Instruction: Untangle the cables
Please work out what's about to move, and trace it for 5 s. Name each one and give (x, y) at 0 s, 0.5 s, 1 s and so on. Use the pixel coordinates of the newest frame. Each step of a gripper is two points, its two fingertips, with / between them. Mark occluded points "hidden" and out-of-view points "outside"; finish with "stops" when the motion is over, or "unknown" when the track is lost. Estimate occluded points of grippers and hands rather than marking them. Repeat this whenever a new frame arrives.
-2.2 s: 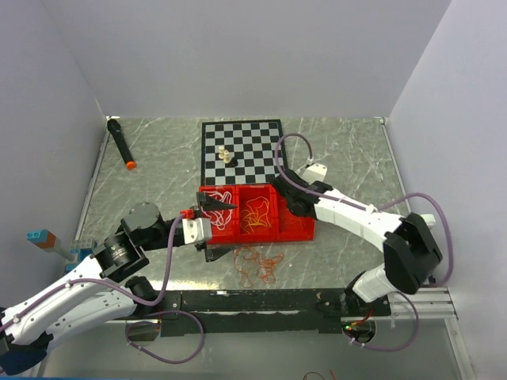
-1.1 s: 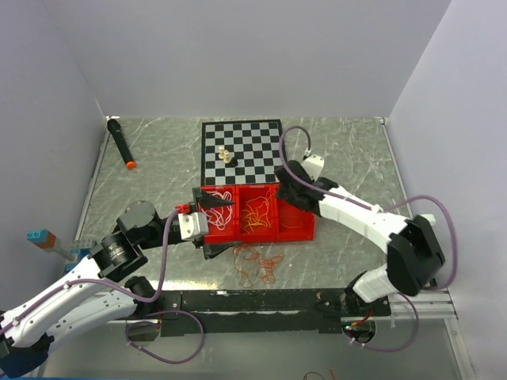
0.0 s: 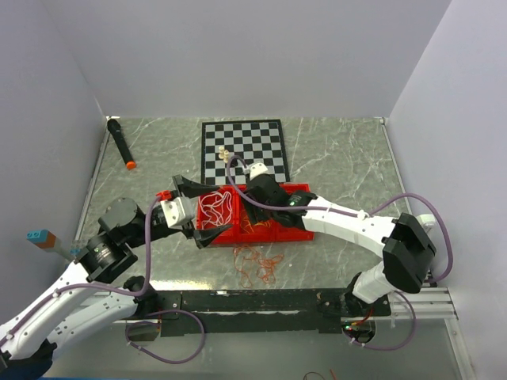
orange cable: (277, 219) hidden hidden hidden hidden (277, 219) (281, 219) (284, 218) stops
robot's left gripper: (220, 188)/(233, 223) (218, 188)/(231, 222) (217, 190)/(231, 224) (217, 190)/(231, 223) (184, 149)/(211, 175) (144, 125)/(180, 144) (147, 125)/(183, 146) (166, 135)/(198, 160) (166, 137)/(198, 164) (167, 139)/(198, 166) (169, 140)/(200, 168)
robot's right gripper: (251, 213)/(267, 205) (256, 221)/(268, 207) (258, 223)/(265, 210) (263, 224)/(269, 213) (266, 221)/(268, 216) (270, 213)/(270, 213) (286, 197)/(292, 194) (270, 206)/(284, 198) (262, 183)/(274, 181) (272, 192)/(283, 191) (269, 190)/(276, 191)

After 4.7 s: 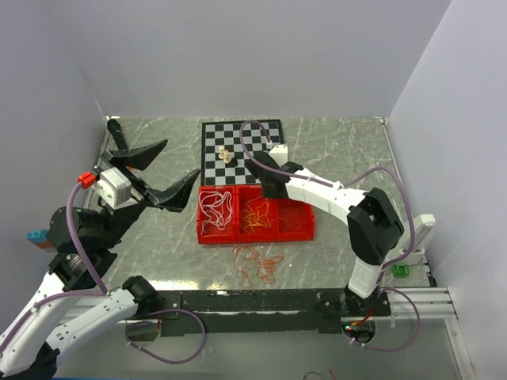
robot's right gripper: (271, 192)/(281, 192) (266, 185)/(273, 186) (271, 186)/(277, 187) (271, 188)/(277, 189) (279, 188)/(279, 188) (287, 196)/(287, 196) (295, 197)/(295, 197) (301, 202)/(301, 202) (322, 191)/(322, 191) (298, 192)/(300, 192) (273, 234)/(282, 230)

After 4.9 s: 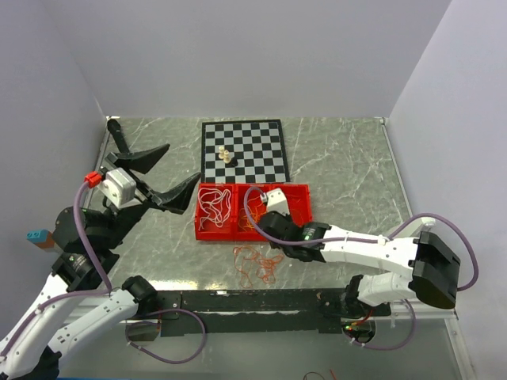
red three-compartment tray: (253, 212) (253, 212) (253, 213) (245, 230) (247, 232) (247, 232) (241, 223) stops
white cable: (214, 207) (214, 207) (214, 209) (209, 240) (212, 242) (212, 242) (201, 229) stops
yellow cable: (254, 215) (254, 215) (254, 215) (249, 230) (252, 231) (252, 231) (242, 223) stops
orange cable: (290, 217) (290, 217) (290, 217) hidden hidden hidden (276, 215) stops
robot's right gripper: (273, 232)/(281, 229) (265, 235)/(282, 224) (264, 230)/(276, 222) (269, 230)/(274, 227) (273, 233)/(278, 230) (274, 236)/(283, 231) (283, 233)/(283, 233) (286, 217)/(286, 217) (291, 220)/(291, 220) (282, 216)/(282, 216) (280, 209)/(281, 209)

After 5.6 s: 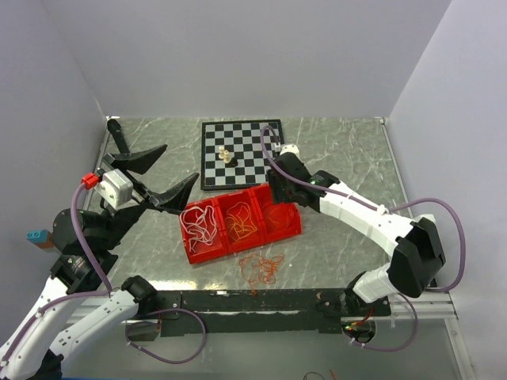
red three-compartment tray: (239, 222) (240, 219) (244, 209) (252, 207) (259, 207) stops
white cable: (199, 226) (200, 223) (206, 205) (214, 199) (222, 199) stops
yellow cable: (240, 222) (241, 220) (245, 211) (252, 209) (259, 209) stops
orange cable: (276, 215) (276, 215) (281, 216) (289, 218) (295, 218) hidden (295, 218) (295, 218) hidden hidden (295, 218)
orange cable: (253, 270) (253, 270) (253, 270) (253, 270) (253, 270) (253, 270) (253, 270) (254, 269) (264, 254) (281, 217) (295, 191)
robot's left gripper: (168, 145)/(198, 171) (167, 145)/(197, 171) (167, 146)/(197, 172) (165, 146)/(195, 172) (166, 148)/(196, 174) (168, 150)/(198, 175) (178, 158)/(204, 183) (191, 176)/(215, 199) (204, 187)/(224, 209) (228, 205)/(237, 232) (225, 204)/(234, 235)
robot's right gripper: (277, 196)/(294, 192) (287, 201)/(298, 199) (299, 204)/(303, 204) (305, 207)/(309, 208) (309, 207)/(321, 207) (285, 221)/(302, 218) (268, 259)/(283, 252) (268, 262)/(269, 262) (269, 230)/(269, 230) (285, 196)/(285, 196) (310, 171)/(310, 171)

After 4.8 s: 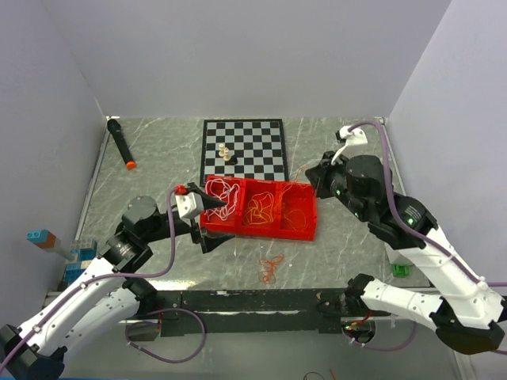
orange cable: (293, 191) (298, 189) (311, 180) (309, 188) (299, 202) (298, 207) (297, 209) hidden (297, 207) stops
orange cable: (270, 268) (270, 268) (270, 268) (270, 268) (270, 268) (270, 268) (270, 268) (270, 268) (270, 269) (272, 269) (289, 232)
robot's left gripper: (226, 204)/(235, 234) (224, 204)/(232, 236) (221, 203)/(230, 234) (218, 202)/(228, 233) (217, 201)/(227, 233) (216, 201)/(226, 232) (215, 198)/(226, 230) stops
robot's right gripper: (307, 171)/(307, 171) (312, 171)/(312, 171) (334, 156)/(334, 156) (328, 164)/(328, 164) (316, 179)/(316, 179) (302, 197)/(302, 197) (296, 203)/(302, 203) (285, 198)/(304, 198) (268, 266)/(287, 261) (270, 265)/(270, 265) (283, 215)/(283, 215)

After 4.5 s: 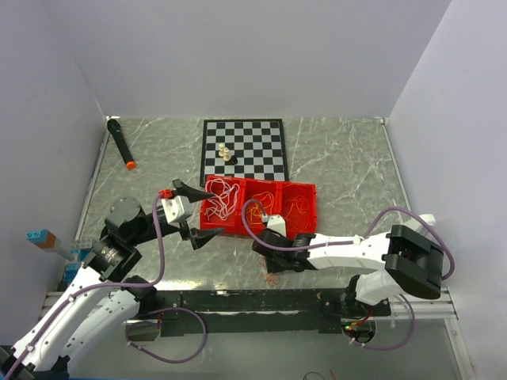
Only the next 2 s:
orange cable: (271, 271) (288, 234) (297, 212) stops
robot's left gripper: (214, 195)/(225, 227) (213, 195)/(224, 227) (211, 196)/(223, 227) (207, 190)/(223, 218) (198, 167)/(222, 183)
robot's right gripper: (270, 265)/(270, 265) (283, 214)/(283, 214) (303, 197)/(303, 197) (295, 204)/(299, 204) (283, 183)/(309, 183)

